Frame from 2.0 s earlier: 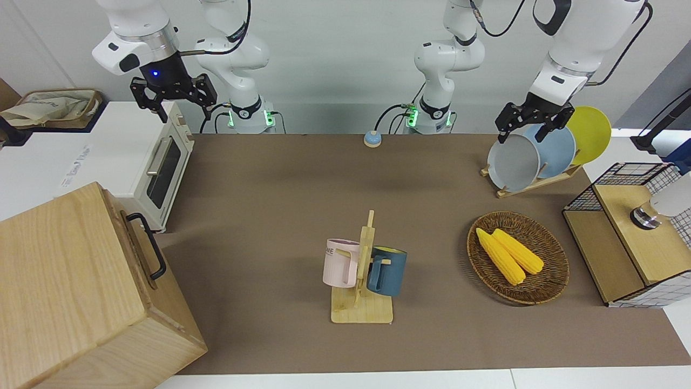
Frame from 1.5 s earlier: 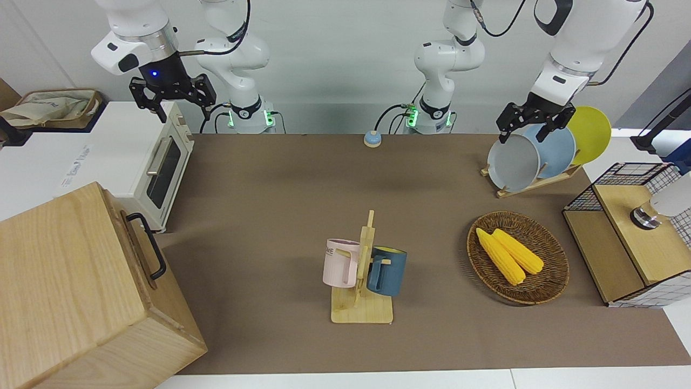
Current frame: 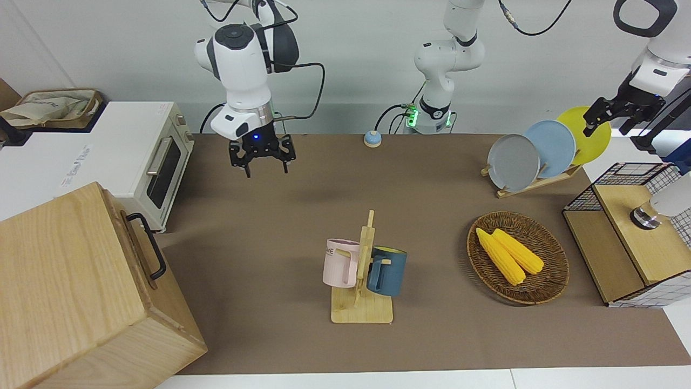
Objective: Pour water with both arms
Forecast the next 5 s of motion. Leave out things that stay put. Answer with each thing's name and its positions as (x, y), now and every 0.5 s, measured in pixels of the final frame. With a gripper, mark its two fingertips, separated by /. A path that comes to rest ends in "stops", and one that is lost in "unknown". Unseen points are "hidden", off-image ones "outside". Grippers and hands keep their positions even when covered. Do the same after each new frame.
left gripper: (248, 177)/(286, 173) (285, 184)/(321, 179) (294, 209)/(329, 202) (299, 227)/(336, 218) (304, 241)/(341, 232) (308, 249)/(341, 240) (315, 255)/(333, 245) (317, 259)/(327, 248) (317, 260)/(325, 250) stops
right gripper: (586, 135)/(623, 133) (608, 135)/(643, 134) (634, 146)/(667, 140) (640, 163)/(673, 157) (646, 176)/(678, 171) (651, 185)/(682, 178) (652, 195)/(682, 182) (649, 203)/(676, 187) (648, 205)/(673, 189) (649, 207)/(672, 192) (654, 208)/(672, 193)

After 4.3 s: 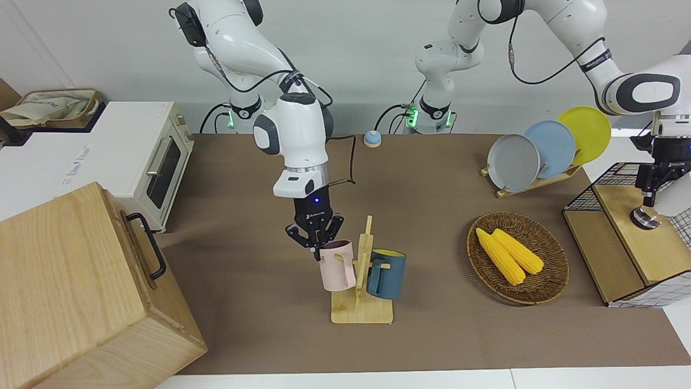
pink mug: (337, 266) (337, 266) (333, 266) (320, 268) (299, 266) (276, 261) (257, 234) (288, 190) (337, 171) (380, 168) (406, 182)
white bottle with silver cap: (668, 201) (668, 201) (669, 201) (672, 200) (677, 196) (679, 188) (675, 177) (658, 169) (610, 166) (565, 167) (531, 173)
left gripper: (317, 260)/(323, 251) (317, 260)/(323, 251) (313, 261)/(318, 252) (300, 262)/(304, 253) (278, 260)/(283, 251) (255, 256)/(259, 247) (238, 229)/(243, 221) (272, 183)/(278, 177) (327, 163)/(334, 158) (373, 160)/(381, 156) (401, 175)/(409, 170)
right gripper: (648, 206)/(672, 191) (653, 208)/(672, 193) (656, 209)/(672, 193) (660, 208)/(675, 193) (670, 203)/(683, 189) (675, 193)/(687, 180) (672, 182)/(686, 169) (638, 180)/(655, 163) (588, 179)/(604, 162) (545, 178)/(559, 162) (511, 182)/(528, 168)

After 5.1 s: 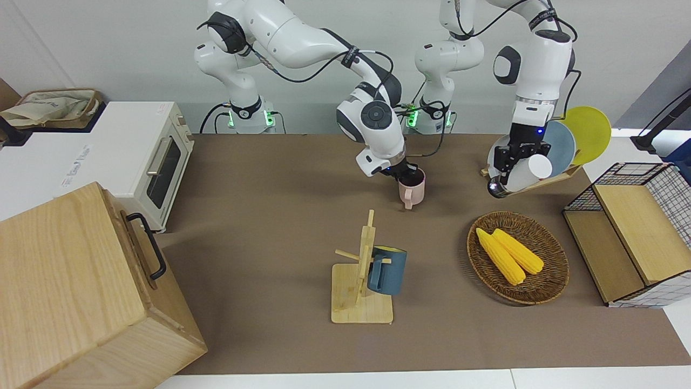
white bottle with silver cap: (523, 175) (500, 178) (499, 178) (484, 172) (468, 164) (452, 152) (430, 148) (426, 146) (426, 147) (424, 151) (424, 152)
left gripper: (407, 179)/(415, 175) (408, 182)/(418, 176) (400, 175)/(428, 180) (365, 167)/(397, 173) (323, 161)/(357, 166) (258, 168)/(295, 170) (184, 170)/(225, 169) (154, 154)/(198, 151) (146, 142)/(191, 139) (148, 143)/(193, 140) (152, 139)/(196, 135)
right gripper: (503, 184)/(520, 171) (482, 187)/(503, 174) (480, 187)/(502, 174) (466, 180)/(490, 169) (451, 171)/(477, 161) (436, 157)/(463, 149) (416, 151)/(443, 146) (412, 149)/(439, 145) stops

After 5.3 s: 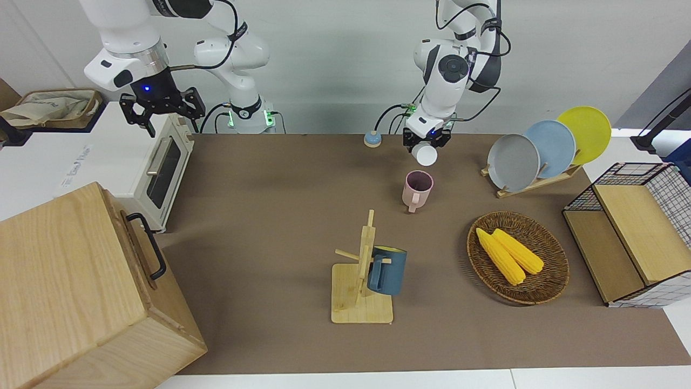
white bottle with silver cap: (424, 152) (425, 152) (425, 151) (426, 152) (429, 153) (441, 156) (479, 166) (527, 174) (577, 171) (615, 171) (649, 172)
right gripper: (410, 151)/(437, 149) (411, 151)/(438, 149) (411, 151)/(438, 149) (412, 153)/(439, 150) (414, 156)/(441, 151) (426, 161)/(452, 154) (461, 173)/(486, 162) (508, 183)/(527, 169) (556, 183)/(573, 167) (599, 181)/(615, 166) (640, 178)/(656, 165)

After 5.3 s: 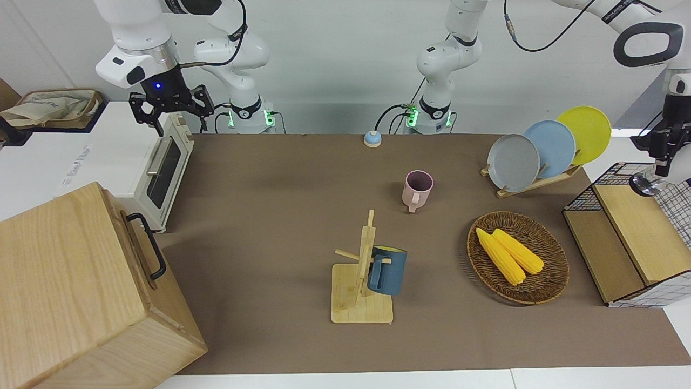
white bottle with silver cap: (667, 173) (676, 179) (677, 197) (674, 203) (671, 207) stops
right gripper: (662, 177)/(678, 164) (672, 183)/(687, 171) (669, 202)/(685, 188) (666, 208)/(681, 194) (660, 214)/(675, 199) (661, 214)/(678, 199) (665, 211)/(685, 197) (670, 209)/(689, 196) (673, 207)/(690, 195) (672, 207)/(690, 194) (667, 201)/(689, 187)

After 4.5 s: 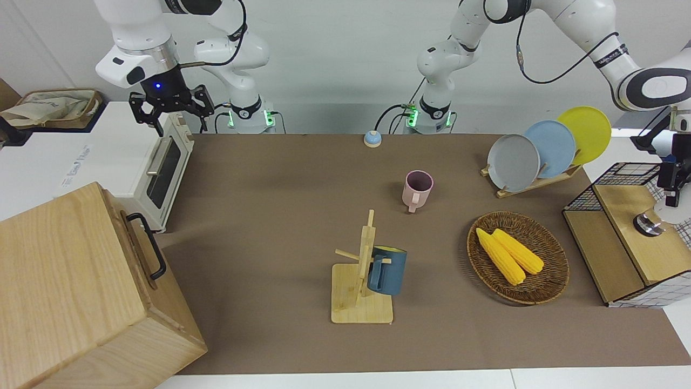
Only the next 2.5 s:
right gripper: (672, 207)/(690, 194) (666, 200)/(689, 187) (655, 190)/(685, 183) (621, 178)/(652, 172) (588, 167)/(620, 162) (556, 156)/(591, 152)

